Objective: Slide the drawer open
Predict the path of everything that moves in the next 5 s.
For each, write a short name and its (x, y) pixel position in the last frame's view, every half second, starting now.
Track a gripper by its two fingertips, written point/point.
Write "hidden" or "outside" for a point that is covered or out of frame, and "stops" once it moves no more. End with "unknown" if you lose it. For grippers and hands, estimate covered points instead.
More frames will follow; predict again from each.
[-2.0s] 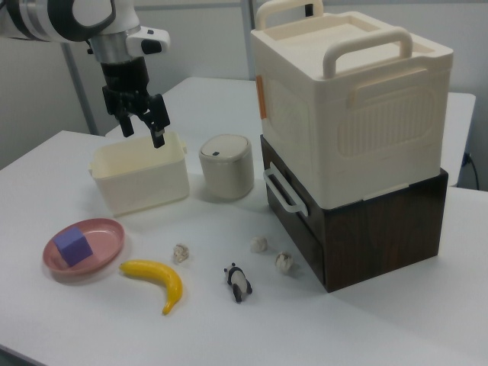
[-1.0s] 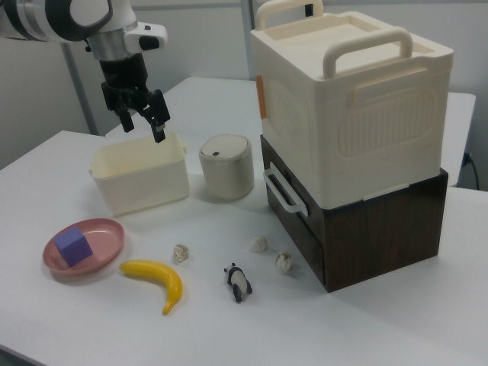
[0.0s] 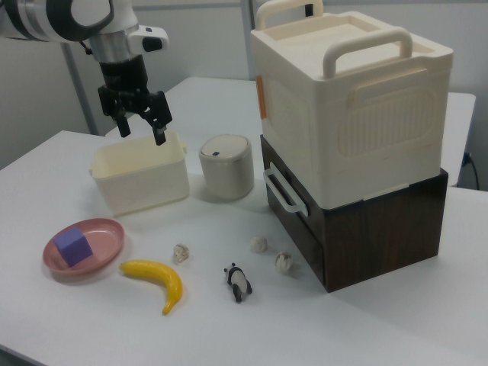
wooden drawer with white handle: (332, 181) (332, 181) (332, 181) (332, 181) (332, 181) (332, 182) (330, 182) (327, 183) (313, 186) (303, 189) (295, 190)
dark wooden cabinet: (348, 198) (348, 198) (348, 198) (348, 198) (348, 198) (348, 198) (348, 198) (348, 198) (344, 198) (341, 199) (338, 199)
large cream box with handles: (348, 105) (348, 105) (348, 105) (348, 105) (348, 105) (348, 105) (348, 105) (348, 105) (344, 106) (341, 106) (338, 107)
gripper: (160, 143)/(128, 136) (173, 145)/(137, 140) (203, 149)/(159, 153) (245, 154)/(205, 168) (268, 171)/(232, 189) (276, 179)/(241, 197) (281, 191)/(246, 209) (273, 196)/(239, 212) (258, 197)/(222, 212) (244, 197)/(208, 211) (236, 198)/(200, 211)

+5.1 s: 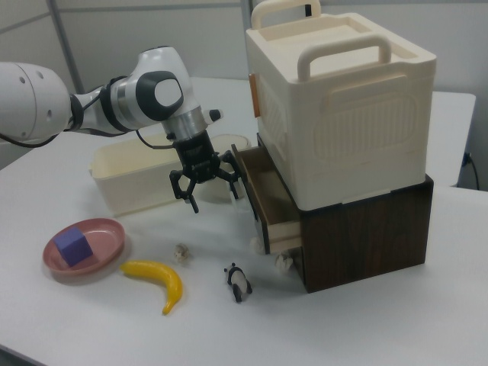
wooden drawer with white handle: (293, 191) (293, 191) (293, 191) (291, 191) (289, 191) (288, 192) (287, 192) (287, 192) stops

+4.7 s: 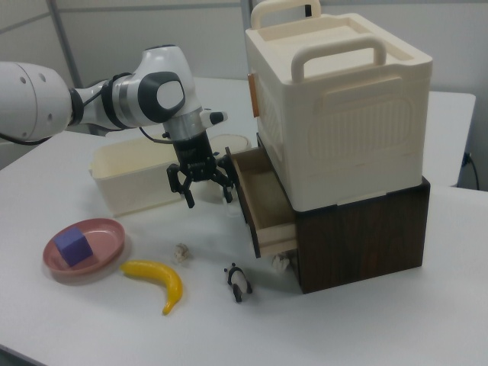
wooden drawer with white handle: (284, 193) (282, 193) (281, 194) (276, 195) (271, 196) (266, 198) stops
gripper: (229, 201)/(194, 207) (227, 201)/(193, 206) (224, 201)/(190, 205) (219, 201)/(186, 205) (216, 201)/(182, 205) (209, 203)/(175, 207) (205, 203)/(171, 208) (206, 186)/(173, 188) (202, 173)/(169, 172) (186, 150)/(158, 144) (173, 139)/(146, 128)

